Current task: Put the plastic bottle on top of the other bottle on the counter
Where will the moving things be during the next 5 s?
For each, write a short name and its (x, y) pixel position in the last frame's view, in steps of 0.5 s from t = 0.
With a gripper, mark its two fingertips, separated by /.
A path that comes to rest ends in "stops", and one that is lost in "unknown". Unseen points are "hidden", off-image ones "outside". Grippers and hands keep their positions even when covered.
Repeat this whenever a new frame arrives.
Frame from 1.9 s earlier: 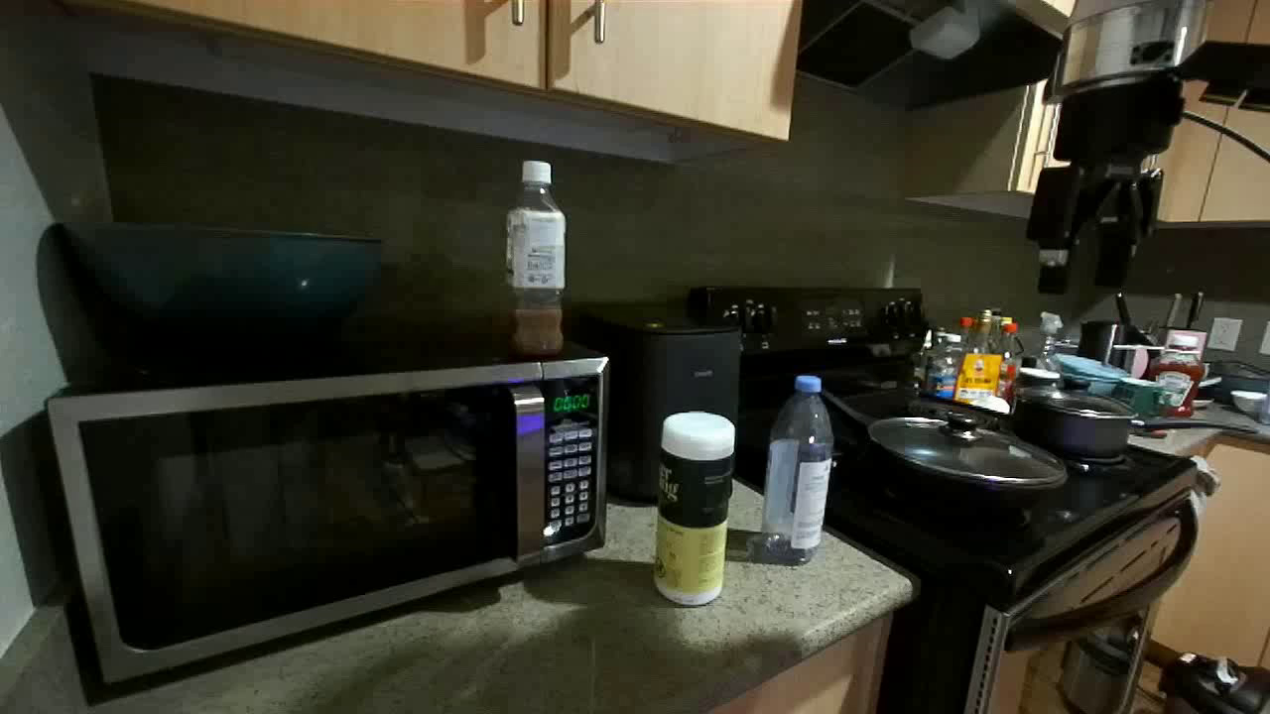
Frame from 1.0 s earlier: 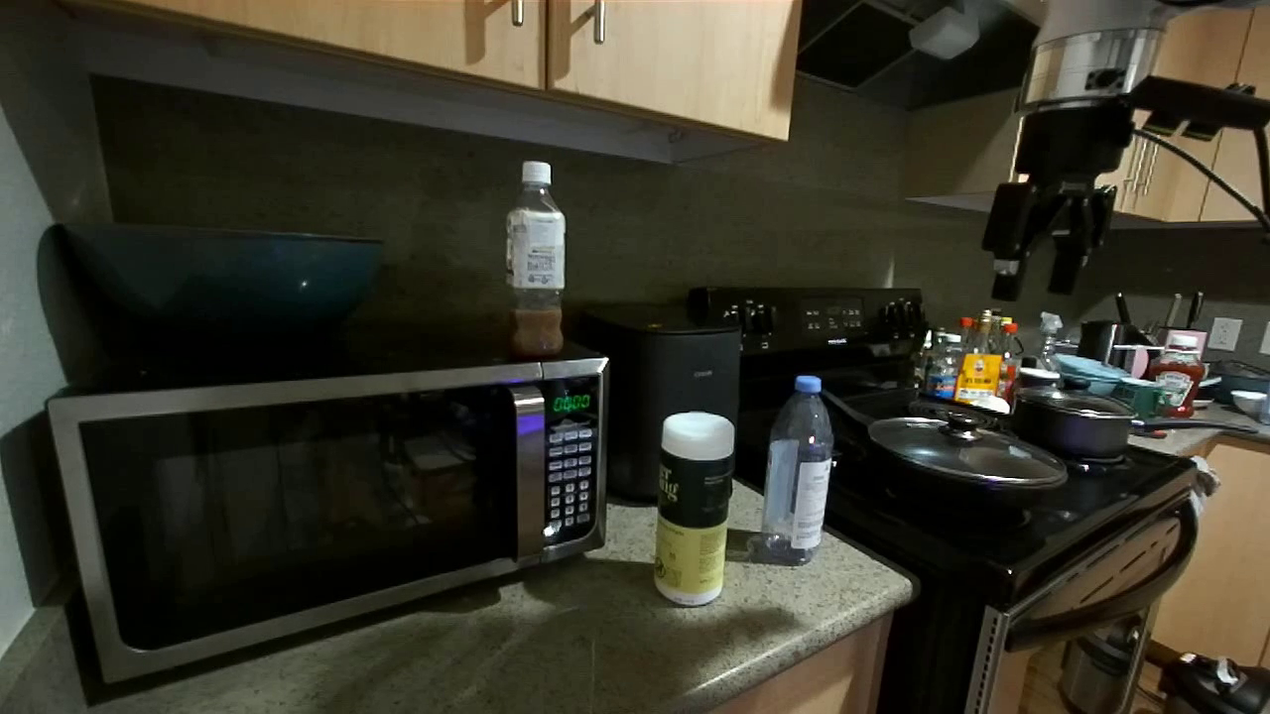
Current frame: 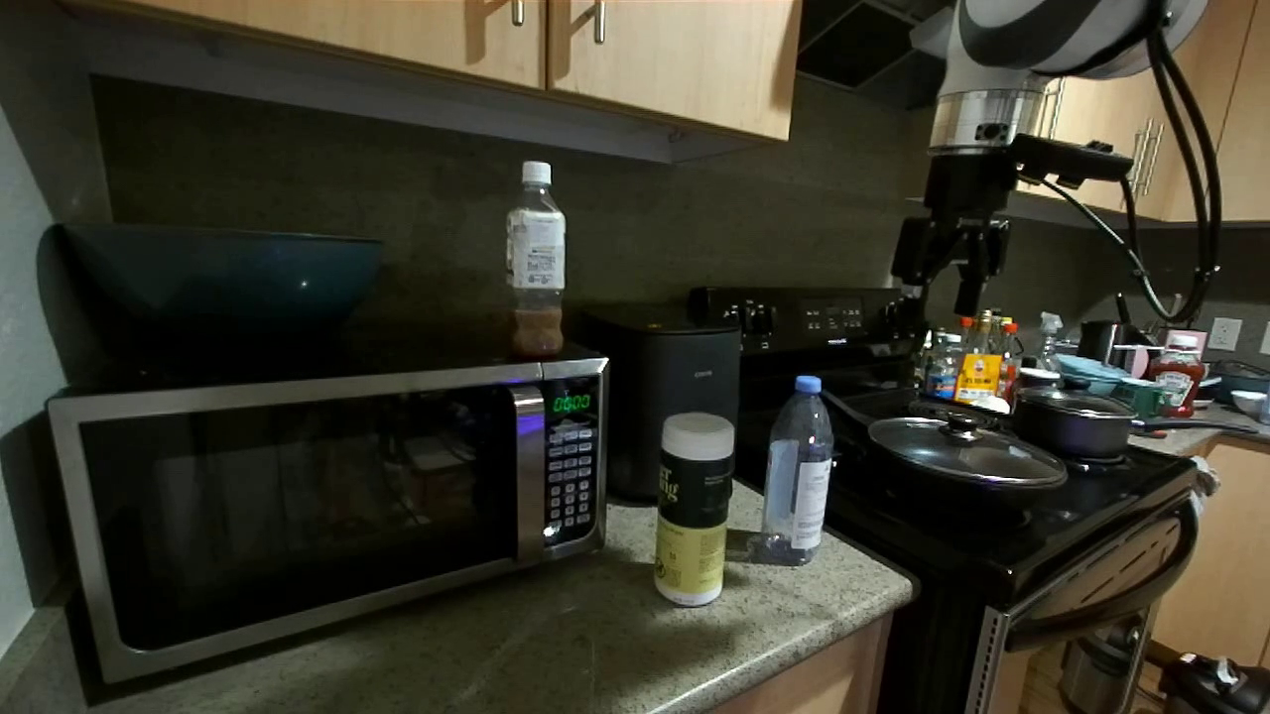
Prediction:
black robot gripper: (909, 323)/(964, 315) (854, 340)/(911, 339) (820, 352)/(877, 356) (801, 371)/(856, 375) (790, 388)/(844, 391) (786, 400)/(839, 401) (794, 412)/(832, 404) (799, 410)/(820, 400) (790, 405)/(827, 398) (784, 404)/(830, 398) (778, 409)/(825, 402)

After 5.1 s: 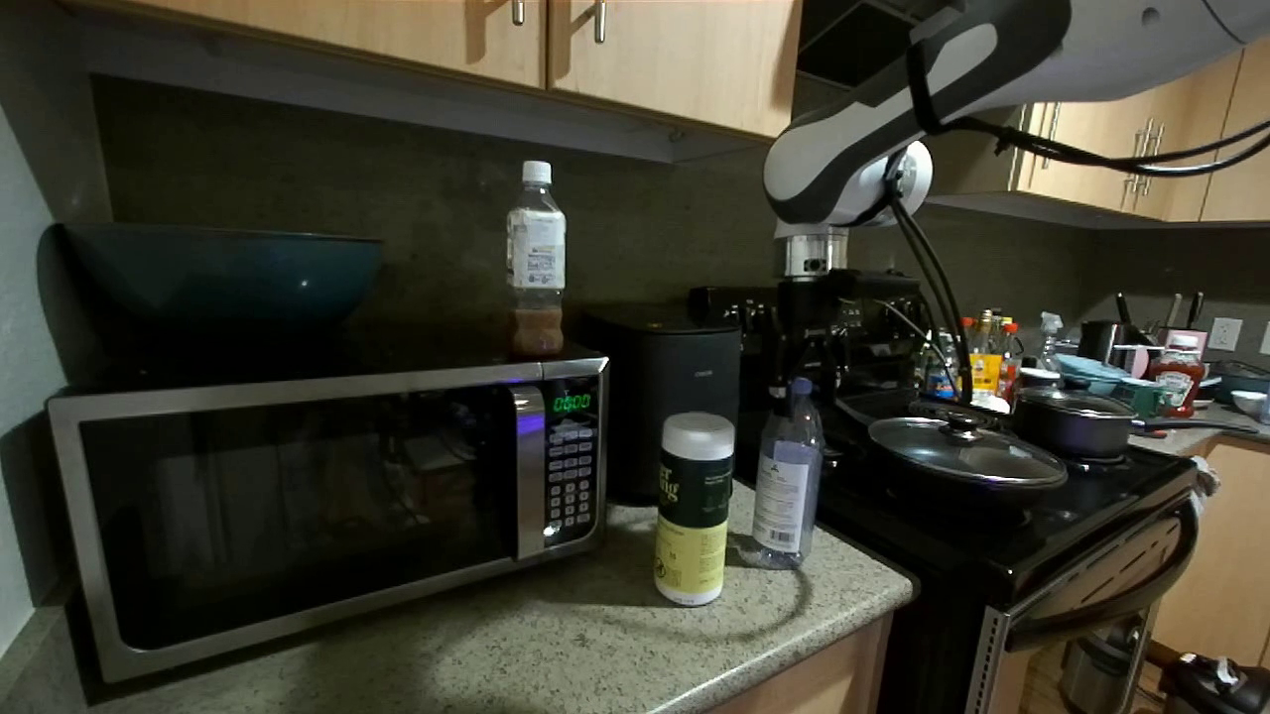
clear plastic bottle with blue cap: (788, 480) (788, 480) (788, 480) (793, 474) (783, 378) (767, 335) (750, 300) (734, 268) (736, 273) (725, 285) (733, 310)
black robot gripper: (776, 411)/(823, 405) (773, 411)/(821, 406) (784, 416)/(814, 403) (789, 407)/(812, 395) (788, 313)/(812, 303) (776, 267)/(799, 258) (761, 231)/(785, 222) (748, 196)/(772, 188) (750, 196)/(772, 188) (732, 207)/(756, 197) (734, 222)/(756, 210)

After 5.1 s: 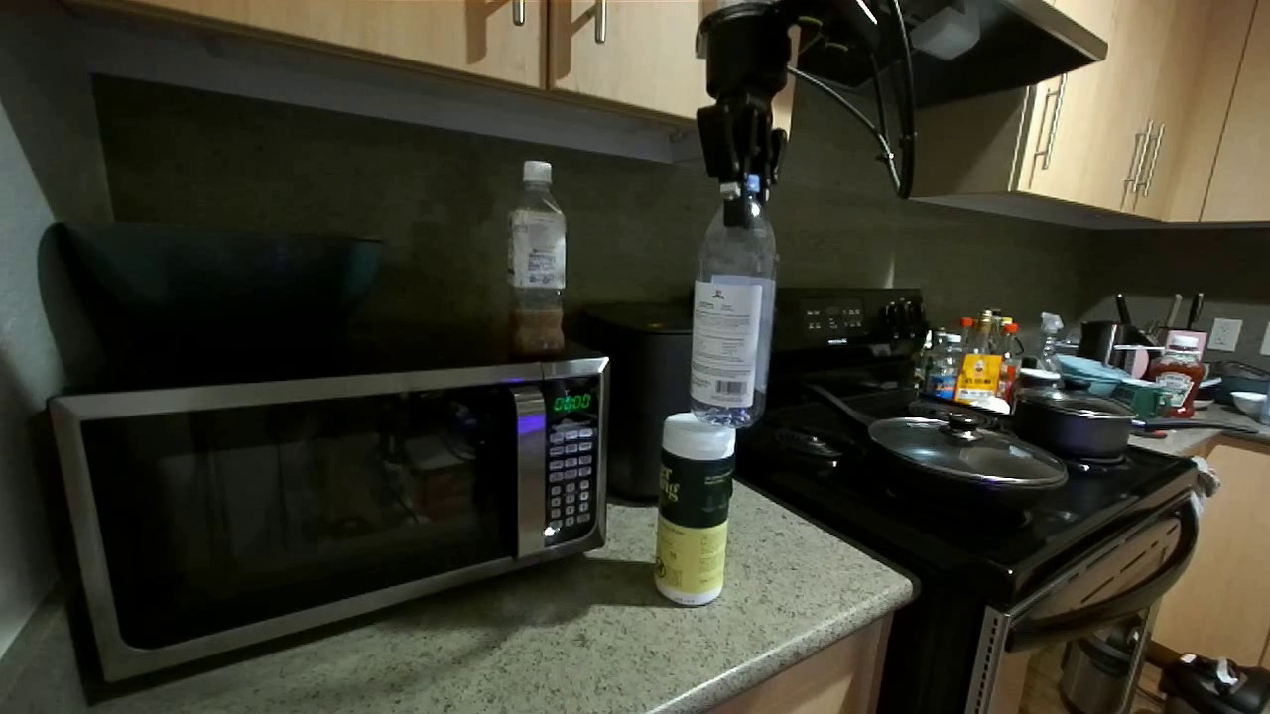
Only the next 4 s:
clear plastic bottle with blue cap: (734, 313) (720, 306) (710, 317) stops
black robot gripper: (734, 224)/(756, 212) (722, 221)/(745, 209) (710, 236)/(734, 224) (708, 238)/(732, 226) (707, 240)/(730, 228) (706, 238)/(732, 229) (702, 229)/(743, 233) (700, 219)/(747, 224) (704, 196)/(750, 196)

